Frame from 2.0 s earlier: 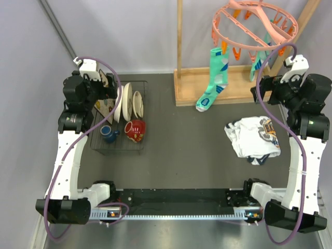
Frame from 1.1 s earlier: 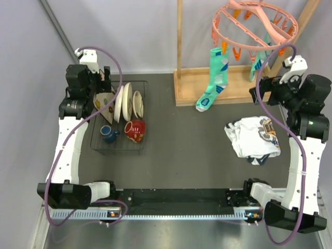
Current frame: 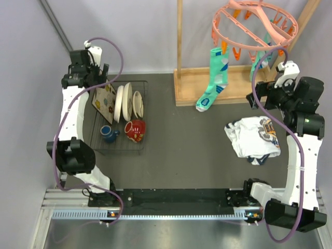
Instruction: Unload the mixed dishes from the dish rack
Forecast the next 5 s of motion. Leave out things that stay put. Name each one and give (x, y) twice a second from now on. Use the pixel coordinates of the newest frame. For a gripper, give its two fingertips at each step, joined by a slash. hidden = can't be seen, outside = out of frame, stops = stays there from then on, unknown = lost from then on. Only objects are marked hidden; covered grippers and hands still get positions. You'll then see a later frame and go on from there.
square floral plate: (105, 103) (105, 103) (105, 103) (105, 102) (104, 102) (103, 100) (102, 100) (101, 94) (98, 88) (97, 70) (120, 72)
robot's left gripper: (81, 77)/(101, 82) (85, 77)/(104, 81) (90, 83)/(106, 87) (93, 85)/(105, 88) (95, 89)/(105, 91) (99, 88)/(100, 89) (98, 89)/(99, 89) (96, 82)/(97, 83) (93, 78)/(95, 78) (86, 61)/(88, 61) (107, 63)/(109, 63)
robot's right gripper: (248, 96)/(268, 92) (248, 96)/(268, 92) (247, 98)/(267, 94) (247, 99)/(266, 96) (246, 100)/(266, 96) (246, 100)/(266, 96) (246, 100)/(266, 97) (246, 100)/(266, 96) (246, 101)/(266, 97) (245, 101)/(264, 97) (237, 94)/(252, 90)

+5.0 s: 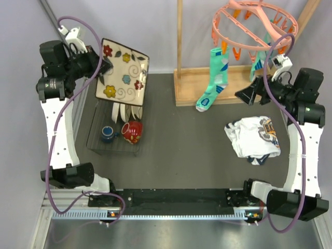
square floral plate: (123, 72) (151, 84) (164, 88) (166, 90) (166, 89) (165, 89) (167, 94) (175, 93) (191, 111) (194, 119) (197, 127)
robot's left gripper: (110, 64)/(111, 64) (138, 71)/(139, 71) (151, 78)/(152, 78) (155, 78)/(155, 78) (155, 78)/(155, 78) (154, 78)/(155, 78) (153, 80)/(155, 80) (148, 79)/(152, 80) (138, 69)/(143, 70) (139, 71)/(144, 71) (139, 74)/(144, 74)
robot's right gripper: (236, 93)/(250, 89) (206, 99)/(213, 92) (197, 95)/(202, 88) (186, 95)/(190, 89) (179, 94)/(182, 90) (180, 93)/(180, 93) (180, 96)/(180, 96) (189, 96)/(190, 96) (205, 112)/(205, 111) (213, 125)/(213, 125) (211, 130)/(211, 130)

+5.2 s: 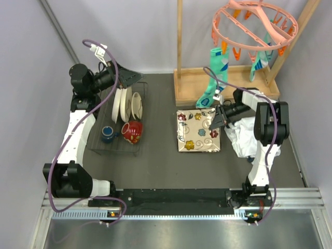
robot's left gripper: (140, 74)/(144, 74) (140, 76)/(145, 76) (140, 78)/(145, 78) (140, 79)/(145, 78) (140, 79)/(145, 79) (140, 80)/(145, 80) (136, 79)/(144, 80) (114, 82)/(131, 83) (104, 99)/(122, 102) (102, 107)/(120, 109) (101, 107)/(119, 110)
robot's right gripper: (210, 129)/(210, 129) (211, 130)/(211, 130) (211, 129)/(211, 130) (211, 129)/(213, 129) (212, 130)/(214, 130) (214, 128)/(218, 128) (217, 121)/(222, 120) (213, 118)/(221, 112) (210, 119)/(219, 112) (209, 121)/(218, 114) (209, 122)/(218, 115)

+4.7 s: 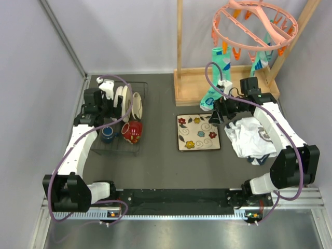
robot's left gripper: (102, 107)/(120, 110) (101, 107)/(119, 110) (102, 109)/(119, 112) (102, 105)/(119, 109) (104, 102)/(120, 106) (108, 104)/(119, 107) (112, 104)/(118, 105) (112, 103)/(118, 104) (111, 101)/(116, 102) (109, 98)/(114, 99) (108, 98)/(113, 98)
robot's right gripper: (209, 122)/(218, 115) (209, 122)/(218, 115) (209, 122)/(218, 115) (209, 122)/(218, 115) (209, 123)/(218, 117) (208, 124)/(217, 117) (208, 125)/(217, 118) (208, 125)/(216, 119) (207, 126)/(216, 121) stops

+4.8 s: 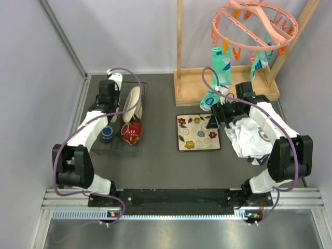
round cream plate with blue centre: (115, 103) (115, 103) (115, 103) (113, 99) (115, 93) (119, 87) (126, 83) (151, 93) (172, 103) (187, 116) (195, 126)
robot's left gripper: (108, 98)/(113, 99) (108, 98)/(113, 98) (106, 97)/(110, 98) (105, 93)/(109, 94) (100, 84)/(105, 85) (99, 77)/(104, 77) (115, 76)/(120, 77) (140, 83)/(144, 82) (163, 95)/(166, 94) (180, 111)/(183, 111) (189, 121)/(191, 120)
robot's right gripper: (207, 127)/(215, 122) (207, 127)/(215, 122) (207, 127)/(215, 122) (207, 128)/(215, 122) (206, 128)/(215, 122) (206, 128)/(215, 122) (207, 128)/(215, 122) (211, 122)/(221, 115) (219, 114)/(230, 107) (221, 116)/(233, 109) (221, 120)/(233, 113)

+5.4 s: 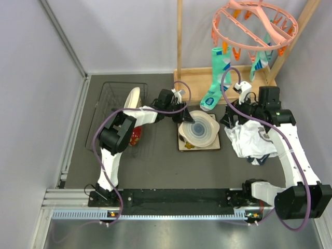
robot's left gripper: (192, 122)/(195, 122) (192, 122)/(195, 122) (191, 123)/(194, 123) (189, 124)/(195, 124) (185, 121)/(193, 122) (180, 116)/(189, 119) (167, 91)/(178, 96) (136, 86)/(150, 92) (127, 92)/(139, 97) stops
robot's right gripper: (220, 121)/(233, 113) (220, 121)/(232, 113) (220, 121)/(232, 113) (219, 123)/(231, 115) (219, 123)/(230, 115) (219, 123)/(230, 115) (219, 124)/(230, 115) (217, 125)/(228, 117) stops

